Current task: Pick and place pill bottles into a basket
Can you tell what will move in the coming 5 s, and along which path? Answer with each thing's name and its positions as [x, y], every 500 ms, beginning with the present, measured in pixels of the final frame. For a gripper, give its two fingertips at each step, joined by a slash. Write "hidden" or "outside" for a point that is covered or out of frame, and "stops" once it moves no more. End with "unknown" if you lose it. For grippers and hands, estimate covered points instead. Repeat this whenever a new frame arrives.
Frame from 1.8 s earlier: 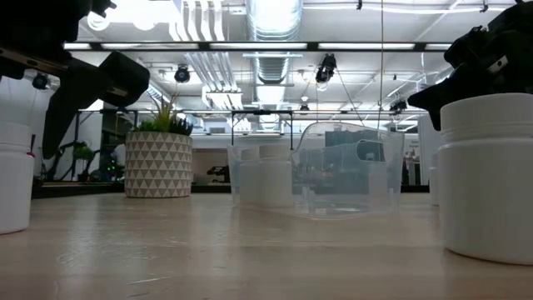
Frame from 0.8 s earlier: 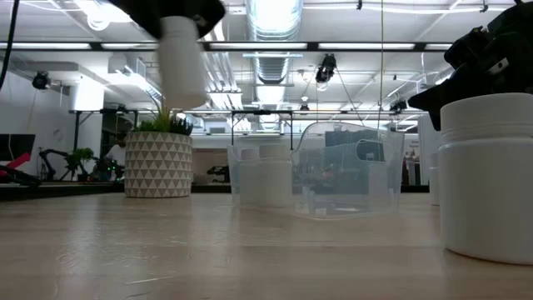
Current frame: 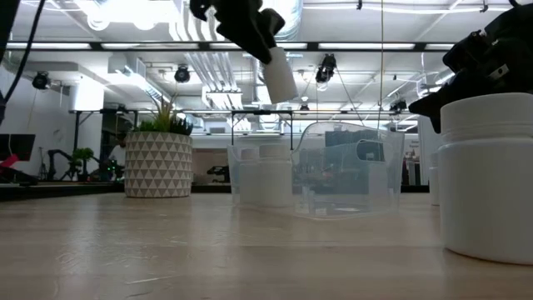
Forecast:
white pill bottle: [279, 75] [291, 101] [291, 135] [290, 157] [288, 172] [287, 176] stops
robot's left gripper: [279, 61]/[271, 59] [294, 87]/[286, 86] [295, 121]/[287, 121] [291, 140]/[283, 141] [293, 154]/[286, 156] [295, 156]/[284, 159] [299, 142]/[288, 144] [298, 104]/[284, 102] [297, 35]/[281, 25] outside outside
robot's right gripper: [410, 109]/[410, 109] [411, 112]/[411, 112] [413, 120]/[413, 120] [414, 121]/[413, 121] [414, 121]/[413, 121] [414, 120]/[413, 121] [414, 121]/[413, 121] [414, 120]/[413, 121] [413, 119]/[413, 119] [413, 115]/[413, 116] [411, 107]/[411, 107]

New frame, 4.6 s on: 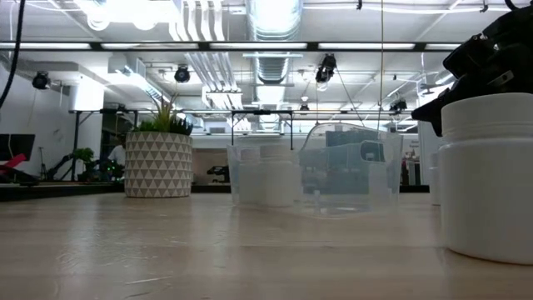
robot's left gripper: outside outside [167, 13]/[153, 2] [147, 48]/[135, 42] [122, 46]/[106, 38] [124, 73]/[108, 65] [122, 72]/[104, 63] [119, 78]/[101, 68] [122, 85]/[105, 76] [126, 86]/[108, 76] [119, 82]/[97, 70]
robot's right gripper: [413, 115]/[412, 115] [412, 99]/[412, 99] [411, 89]/[411, 89] stops

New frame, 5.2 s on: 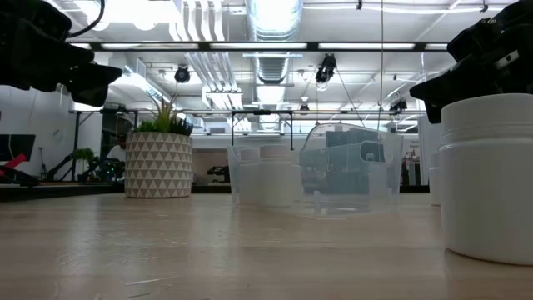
robot's left gripper: [118, 78]/[93, 66] [119, 75]/[95, 63] [120, 84]/[96, 74] [120, 92]/[96, 83] stops
robot's right gripper: [410, 92]/[410, 92] [407, 94]/[407, 94] [400, 98]/[400, 98] [395, 73]/[393, 79] [388, 49]/[390, 58] [380, 27]/[387, 34] [370, 51]/[379, 58] [363, 61]/[372, 67] [366, 55]/[374, 61] [361, 65]/[369, 70] [374, 86]/[381, 91]

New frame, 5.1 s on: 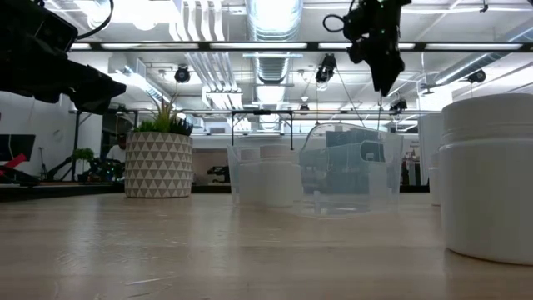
white pill bottle: [378, 178] [378, 178] [378, 178] [378, 178] [378, 178] [378, 178] [378, 178] [378, 178] [378, 178] [370, 164] [357, 137]
robot's right gripper: [377, 92]/[384, 97] [378, 119]/[383, 122] [377, 139]/[381, 143] [377, 149]/[381, 152] [376, 156]/[380, 159] [373, 162]/[376, 165] [374, 168]/[377, 170] [377, 172]/[380, 171] [378, 172]/[380, 171] [376, 166]/[377, 167] [359, 127]/[359, 131]

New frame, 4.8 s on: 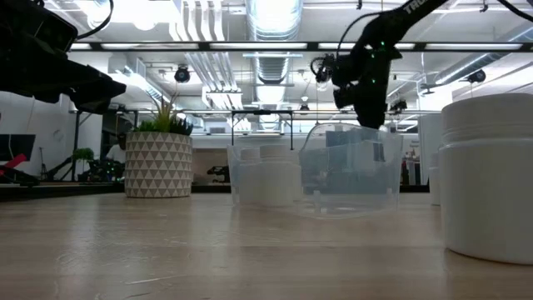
white pill bottle: [365, 156] [346, 122] [330, 107] [323, 113] [322, 120] [312, 103] [297, 91] [295, 106] [307, 143] [310, 167] [310, 174]
robot's left gripper: [121, 94]/[97, 85] [121, 94]/[97, 85] [121, 93]/[97, 85] [115, 91]/[103, 87] [110, 89]/[109, 89] [110, 90]/[109, 89] [110, 90]/[109, 90] [109, 103]/[109, 103] stops
robot's right gripper: [364, 143]/[365, 146] [346, 107]/[344, 112] [333, 89]/[330, 97] [323, 93]/[320, 102] [328, 107]/[324, 115] [323, 96]/[320, 105] [296, 62]/[294, 74] [303, 91]/[301, 101] [311, 125]/[307, 132] [313, 154]/[310, 158] [311, 155]/[308, 158]

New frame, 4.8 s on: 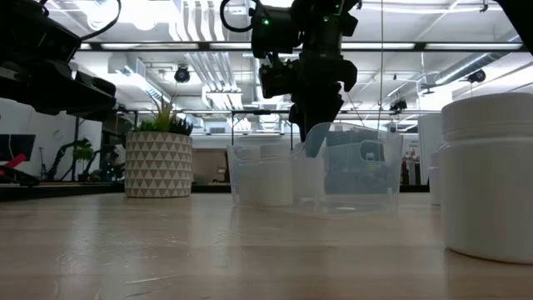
robot's right gripper: [311, 155]/[308, 158] [316, 161]/[313, 164] [315, 161]/[312, 165] [316, 156]/[313, 161] [318, 120]/[315, 128] [349, 103]/[347, 111] [400, 118]/[397, 125] [420, 132]/[417, 137] [430, 136]/[426, 140] [446, 142]/[438, 146] [451, 146]/[442, 150]

